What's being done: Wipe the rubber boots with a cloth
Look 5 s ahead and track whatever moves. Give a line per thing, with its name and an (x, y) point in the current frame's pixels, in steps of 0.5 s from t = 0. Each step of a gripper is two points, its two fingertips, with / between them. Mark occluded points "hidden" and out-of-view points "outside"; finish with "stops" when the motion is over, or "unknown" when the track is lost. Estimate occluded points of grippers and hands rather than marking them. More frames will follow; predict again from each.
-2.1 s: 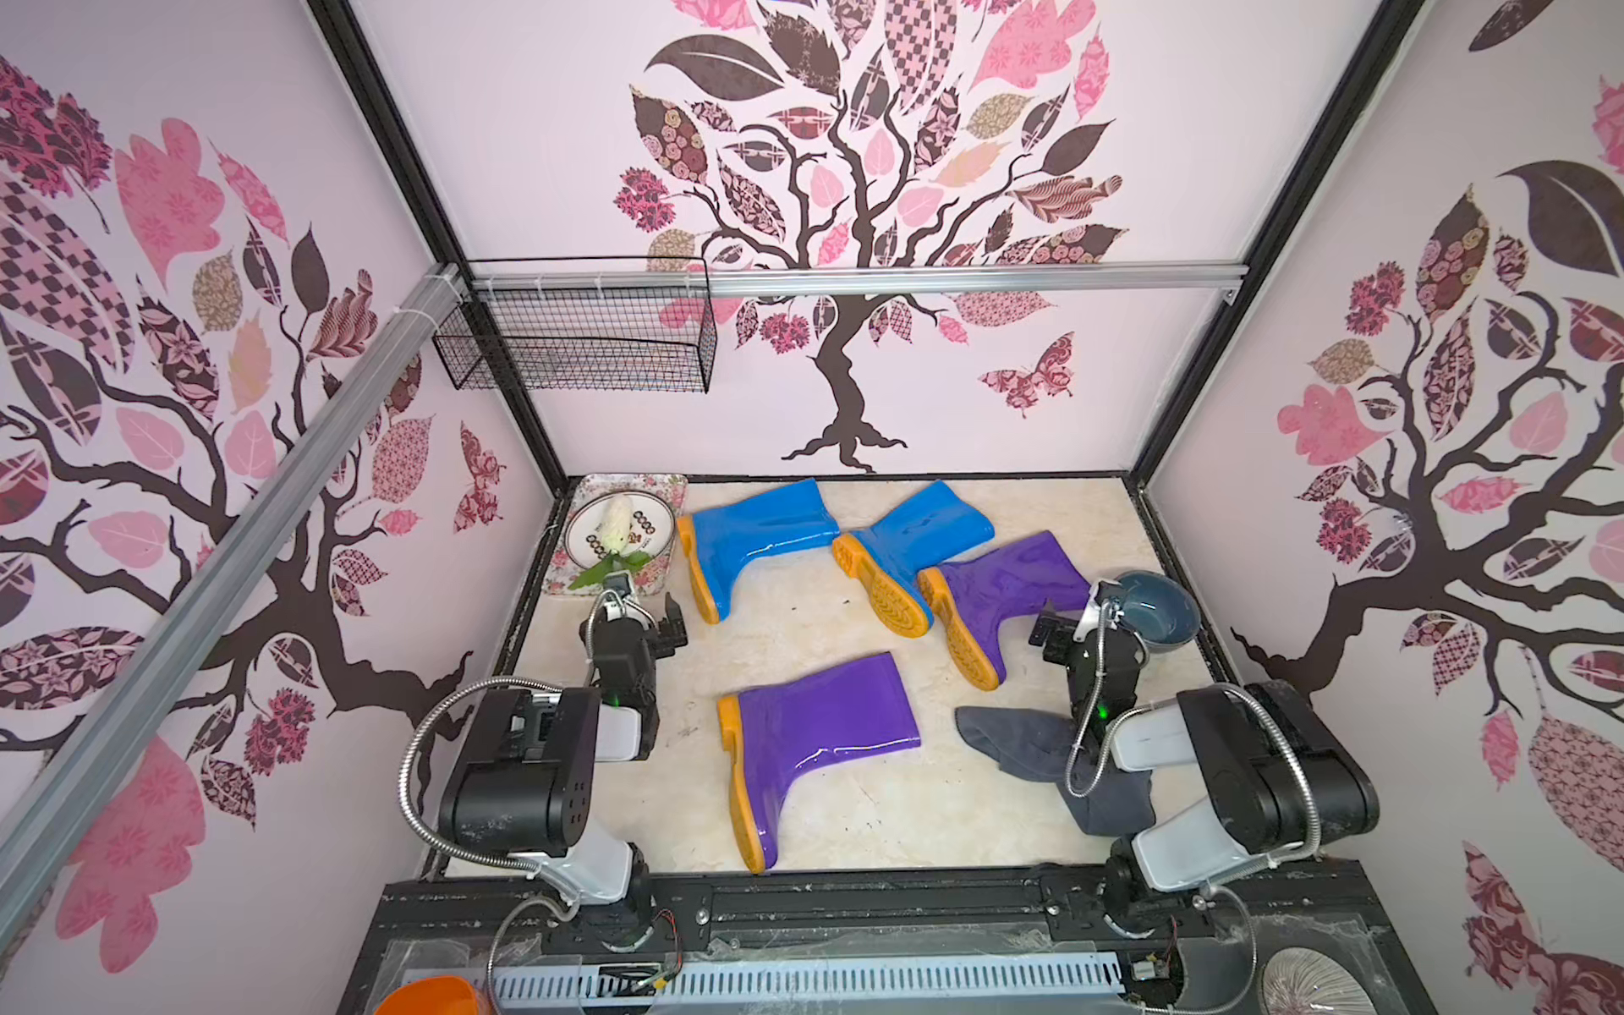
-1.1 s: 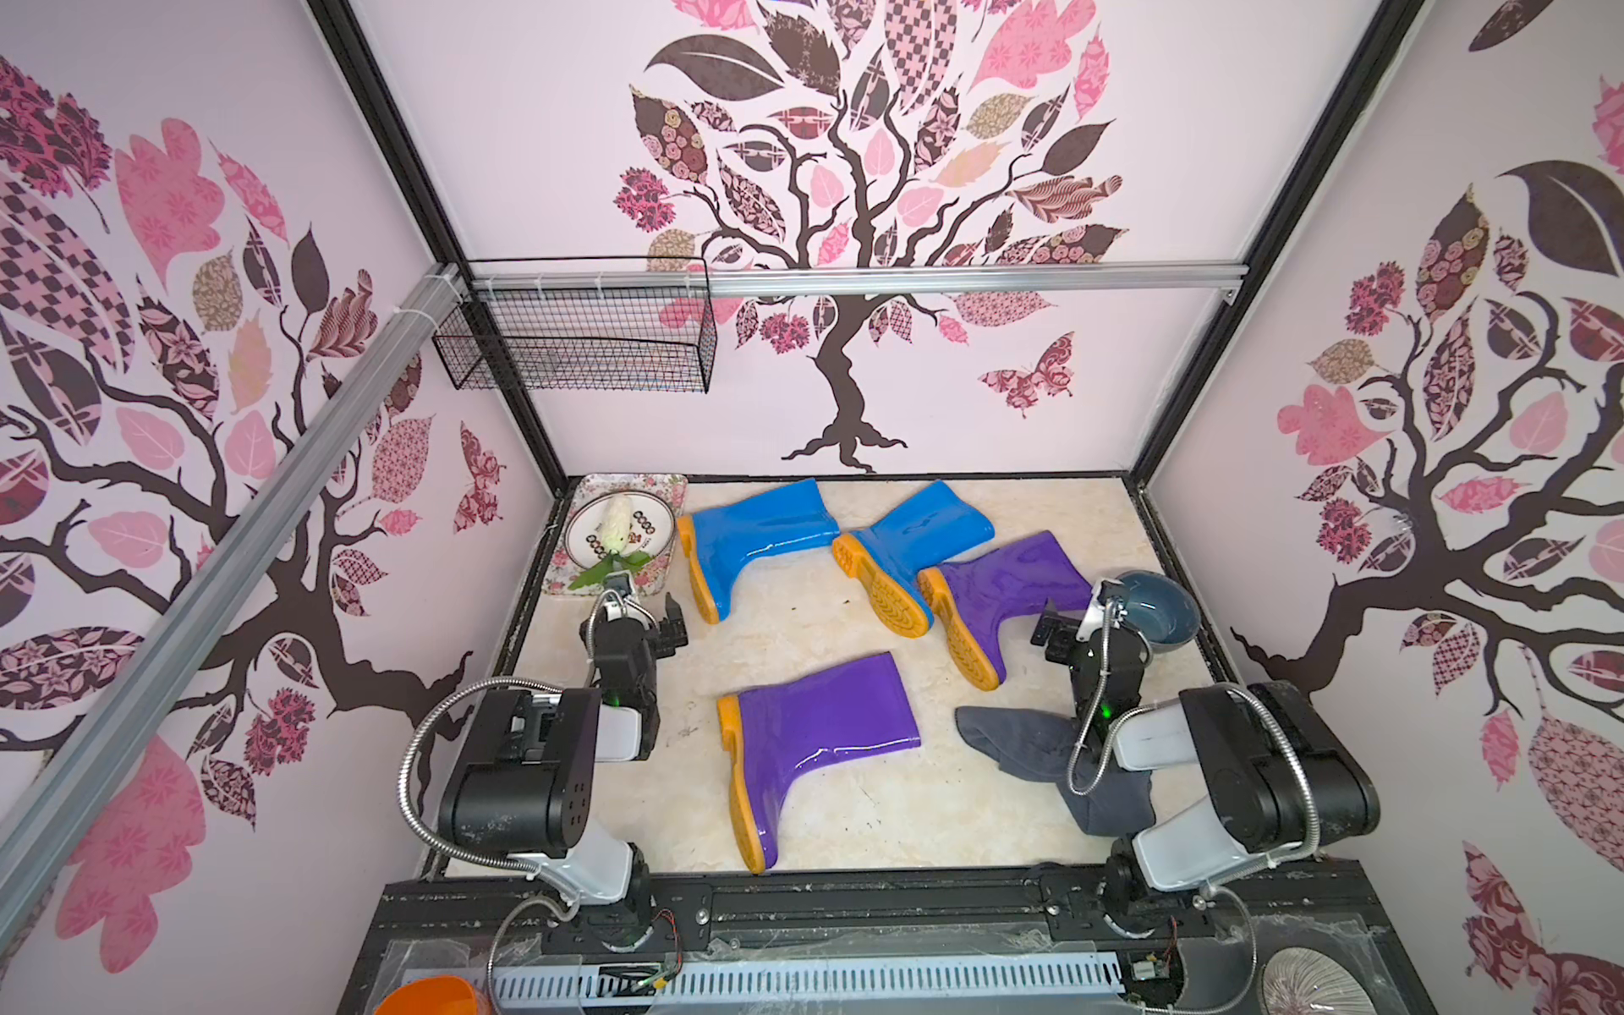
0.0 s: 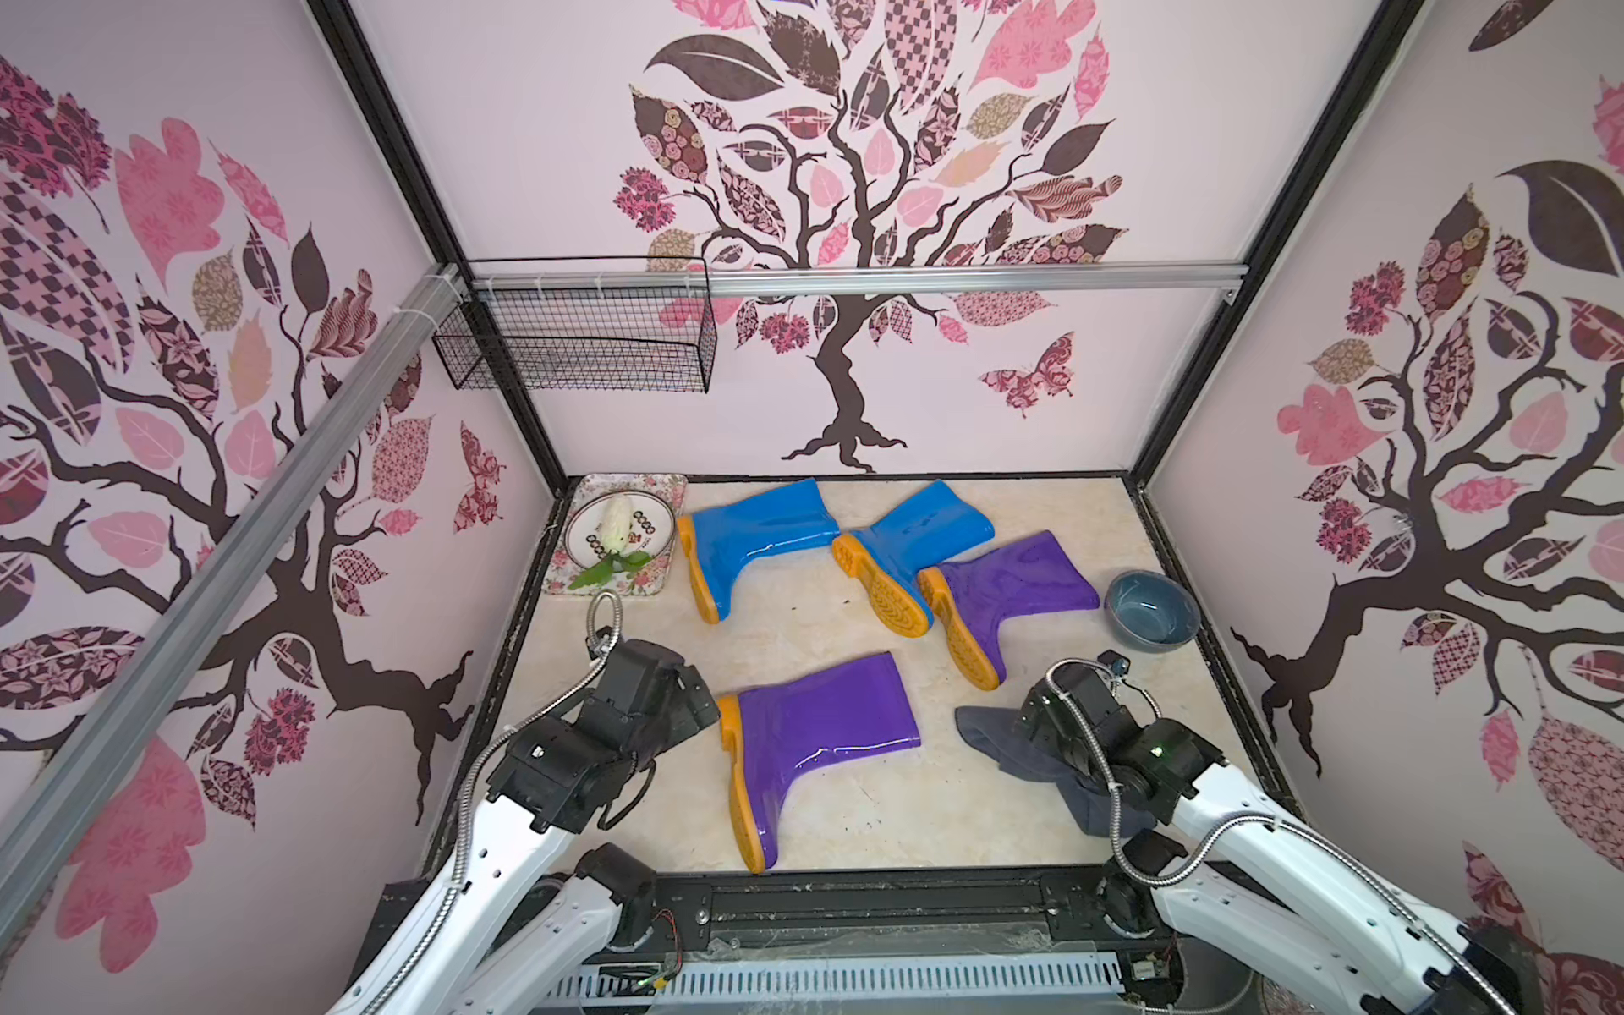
grey cloth: (1066, 761) (1066, 764) (1040, 760) (1006, 721) (956, 691) (896, 708) (836, 732) (792, 746) (783, 740) (761, 748) (740, 734)
left gripper: (680, 670)/(716, 705) (723, 726)/(743, 774) (730, 753)/(750, 798) (737, 766)/(756, 808) (750, 776)/(766, 818) (760, 783)/(771, 824) (758, 791)/(767, 828) (740, 795)/(751, 831) stops
right gripper: (1048, 703)/(1025, 733) (1051, 728)/(1030, 759) (1051, 736)/(1038, 756) (1031, 702)/(1024, 717) (987, 671)/(983, 686) (925, 684)/(922, 699) (852, 708)/(850, 724) (796, 726)/(797, 741) (781, 723)/(784, 738) (756, 742)/(759, 757) (741, 743)/(746, 758)

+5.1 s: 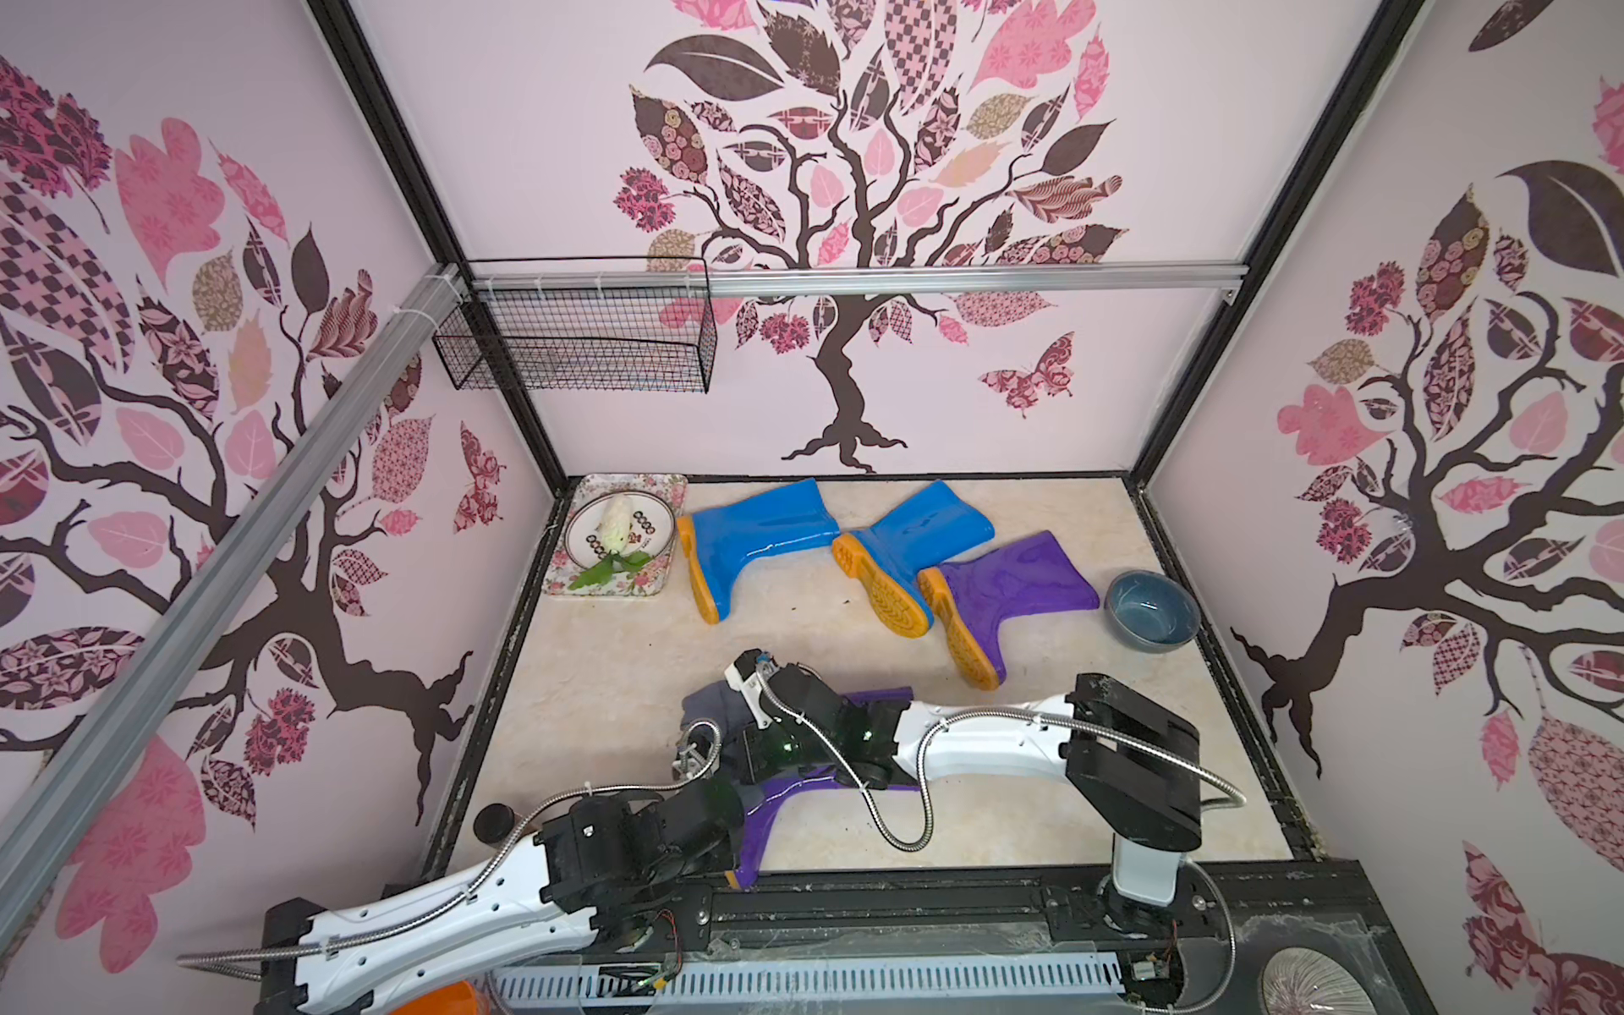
grey cloth: (736, 731) (764, 690) (735, 712) (751, 693) (756, 713) (761, 751) (758, 761) (754, 771) (805, 753) (769, 797) (810, 779)
right gripper: (738, 743)/(743, 759) (776, 670)/(782, 685) (748, 696)/(753, 711) (771, 663)/(776, 679) (783, 689)/(788, 704) (794, 749)/(797, 764) (771, 764)/(775, 779) (749, 779)/(754, 794) (834, 739)/(835, 754) (771, 787)/(776, 802) (823, 760)/(825, 776)

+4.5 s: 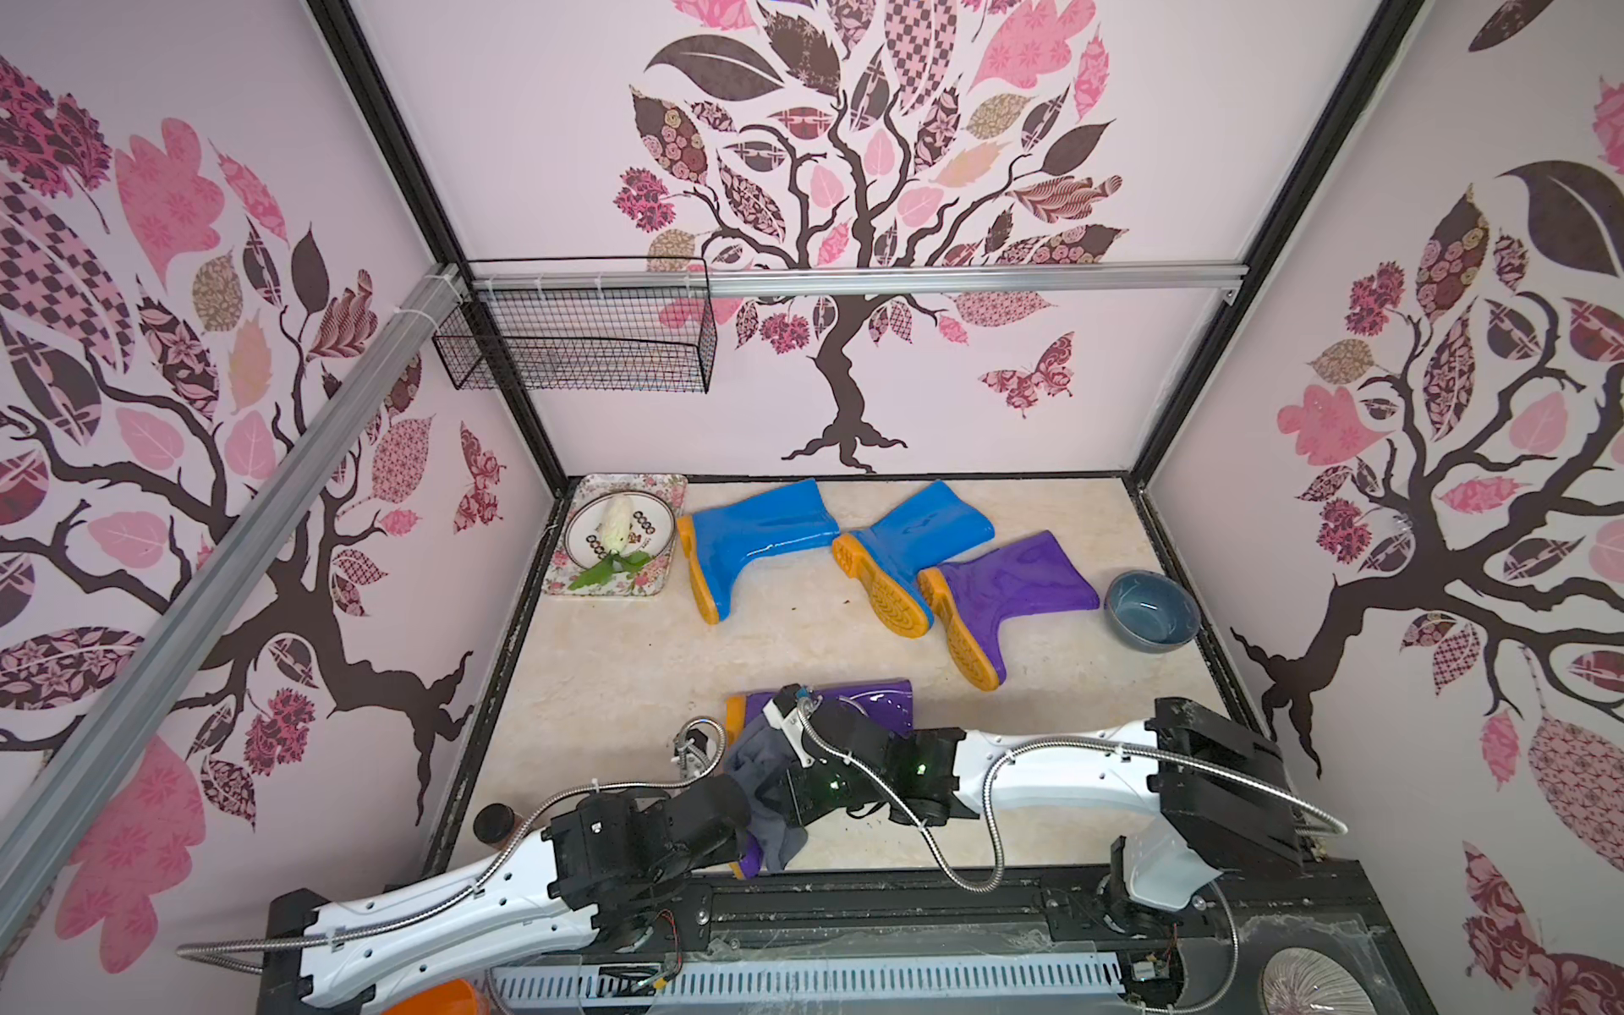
grey cloth: (769, 797) (810, 779) (850, 761) (858, 745) (804, 740) (832, 768) (771, 823) (802, 774) (855, 722) (913, 682) (967, 641)
right gripper: (771, 787)/(776, 802) (823, 760)/(825, 776) (875, 734)/(874, 749) (888, 712)/(886, 728) (829, 716)/(829, 732) (856, 760)/(857, 775) (783, 821)/(786, 836) (820, 754)/(821, 769) (870, 692)/(869, 707) (928, 661)/(926, 677) (987, 628)/(985, 643)

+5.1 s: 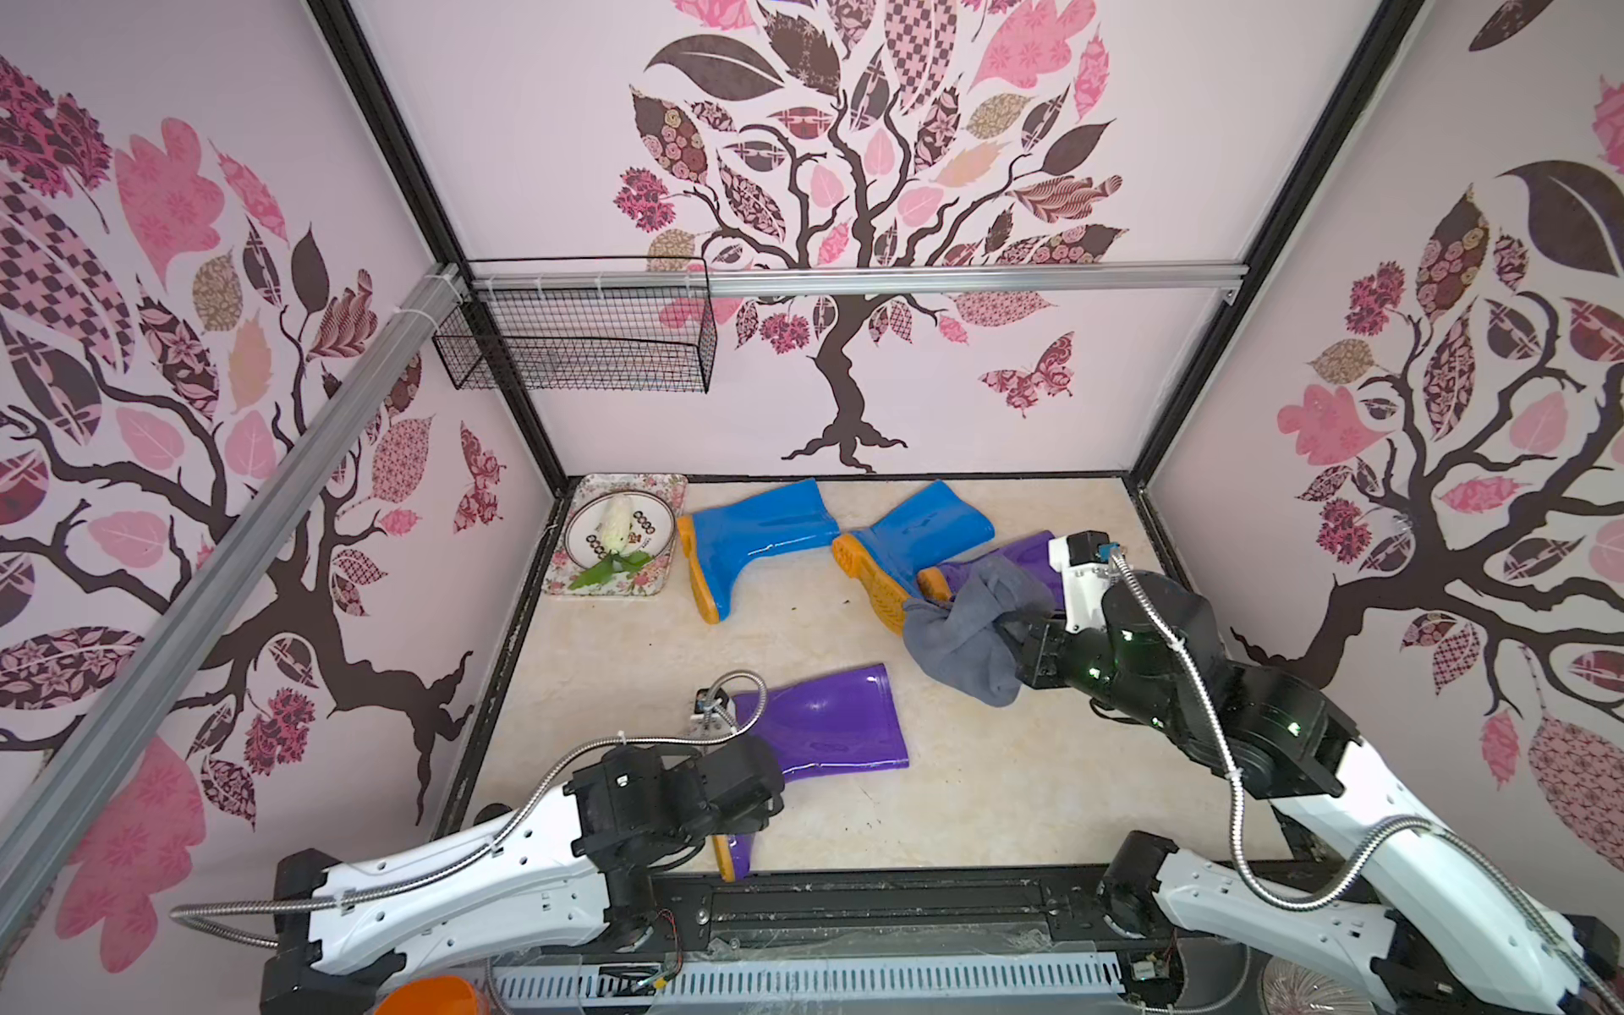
purple rubber boot: (799, 741) (799, 741) (799, 741) (799, 741) (848, 737) (905, 738) (881, 784) (863, 773) (851, 766) stops
grey cloth: (974, 632) (1039, 640) (1088, 651) (1108, 660) (1111, 658) (1101, 661) (957, 726) (911, 759) (879, 779) (863, 792) (852, 810)
left gripper: (771, 779)/(771, 820) (892, 789)/(870, 815) (950, 772)/(915, 798) (927, 733)/(897, 770) (967, 686)/(949, 709) (926, 707)/(915, 728) (835, 776)/(832, 799) (819, 759)/(820, 780) (803, 746)/(807, 766) (787, 739)/(793, 758) (772, 735)/(779, 753)
right gripper: (1000, 619)/(997, 634) (1077, 614)/(1072, 628) (1134, 618)/(1127, 630) (1156, 628)/(1149, 641) (1166, 629)/(1158, 642) (1149, 633)/(1141, 646) (984, 688)/(979, 700) (918, 743)/(916, 757) (885, 775)/(885, 791) (886, 798)/(887, 814) (882, 827)/(883, 842)

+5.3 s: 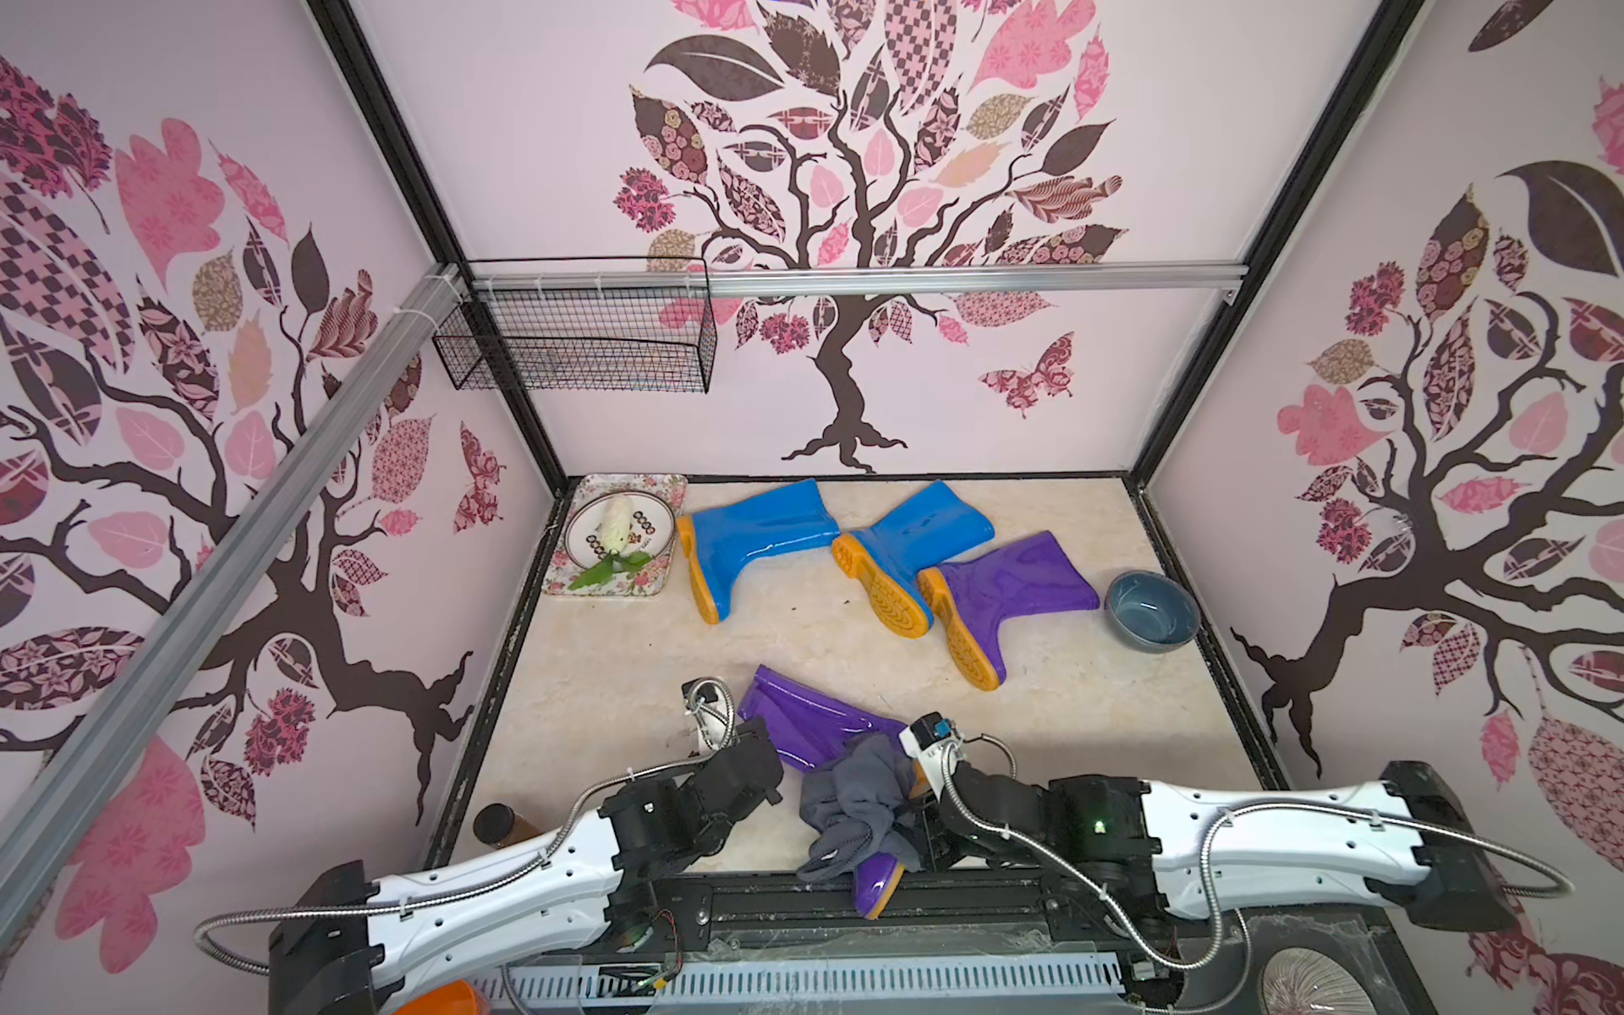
grey cloth: (860, 807) (854, 803) (839, 821) (831, 864) (844, 835) (869, 749) (848, 751) (828, 744) (809, 752) (820, 733) (846, 730)
right gripper: (901, 815)/(901, 830) (865, 813)/(868, 828) (847, 828)/(850, 843) (855, 877)/(858, 892) (870, 843)/(872, 858) (875, 743)/(877, 758) (846, 741)/(848, 757) (825, 726)/(827, 741) (786, 731)/(791, 746) (803, 707)/(807, 723) (836, 704)/(839, 719)

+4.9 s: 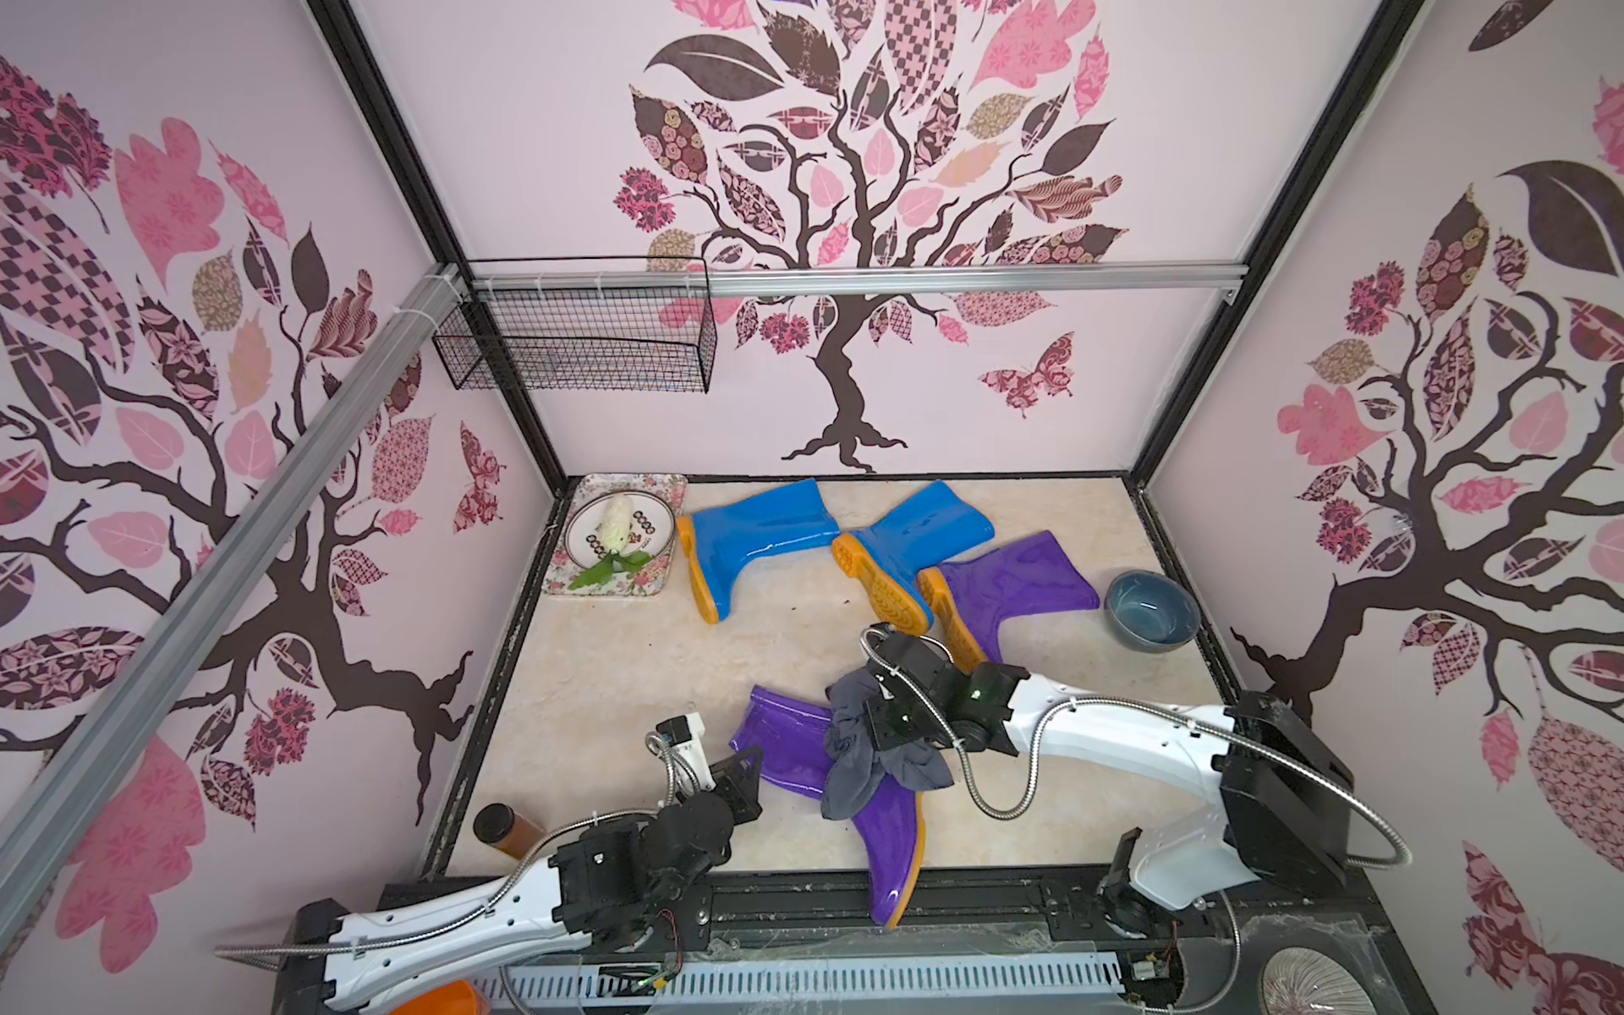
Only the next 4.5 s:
grey cloth: (875, 741) (764, 700) (886, 723) (886, 708) (878, 728) (885, 717) (883, 733) (859, 750) (786, 743) (811, 749)
right gripper: (868, 713)/(870, 728) (749, 678)/(754, 693) (898, 703)/(901, 718) (901, 700)/(903, 716) (893, 703)/(896, 718) (907, 710)/(909, 725) (908, 721)/(911, 736) (868, 741)/(870, 757) (762, 720)/(767, 735) (820, 743)/(823, 759)

